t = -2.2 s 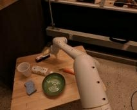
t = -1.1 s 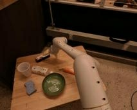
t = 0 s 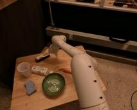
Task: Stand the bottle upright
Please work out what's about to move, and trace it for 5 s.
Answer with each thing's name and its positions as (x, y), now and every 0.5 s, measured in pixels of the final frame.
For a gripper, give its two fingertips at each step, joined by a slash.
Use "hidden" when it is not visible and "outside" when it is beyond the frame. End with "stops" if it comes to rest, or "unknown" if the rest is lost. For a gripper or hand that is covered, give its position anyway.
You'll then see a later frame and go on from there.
robot's right gripper: (54, 56)/(43, 55) (53, 53)/(42, 58) (58, 59)/(47, 65) (58, 60)/(47, 66) (57, 60)/(48, 70) (55, 62)/(49, 74) (55, 62)/(48, 74) (54, 61)/(48, 73) (55, 61)/(50, 73) (58, 61)/(55, 70) (59, 62)/(56, 70)

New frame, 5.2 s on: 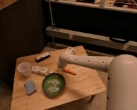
clear plastic bottle with white label: (42, 71) (42, 71) (42, 71) (42, 71) (42, 71) (42, 71) (42, 71) (42, 71) (41, 71) (41, 70) (42, 65)
green bowl: (54, 84) (52, 87) (51, 92) stops
robot's right gripper: (60, 63)/(57, 72) (57, 67)/(54, 75) (55, 70)/(52, 79) (54, 68)/(52, 77) (53, 69)/(50, 78) (52, 69)/(49, 77) (54, 69)/(50, 77) (53, 69)/(49, 77) (51, 69)/(48, 75) (50, 71)/(49, 73) (49, 63)/(49, 65)

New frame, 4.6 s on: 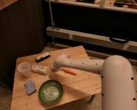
clear plastic bottle with white label: (42, 70) (42, 64) (42, 59) (44, 59) (48, 61) (53, 64) (57, 67) (60, 71) (62, 73) (65, 74) (67, 77)
robot's right gripper: (50, 70)/(49, 72) (49, 61)/(48, 63) (49, 54)/(49, 56) (51, 53)/(51, 55) (54, 53)/(54, 56) (59, 57)/(59, 59) (62, 59)/(62, 62) (64, 63)/(64, 65) (66, 64)/(66, 66) (70, 65)/(70, 68) (72, 69)/(71, 71)

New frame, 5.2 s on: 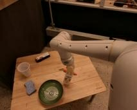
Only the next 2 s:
robot's right gripper: (72, 69)/(72, 72) (73, 70)/(73, 74) (73, 66)/(72, 77) (73, 64)/(71, 77) (74, 61)/(71, 75)

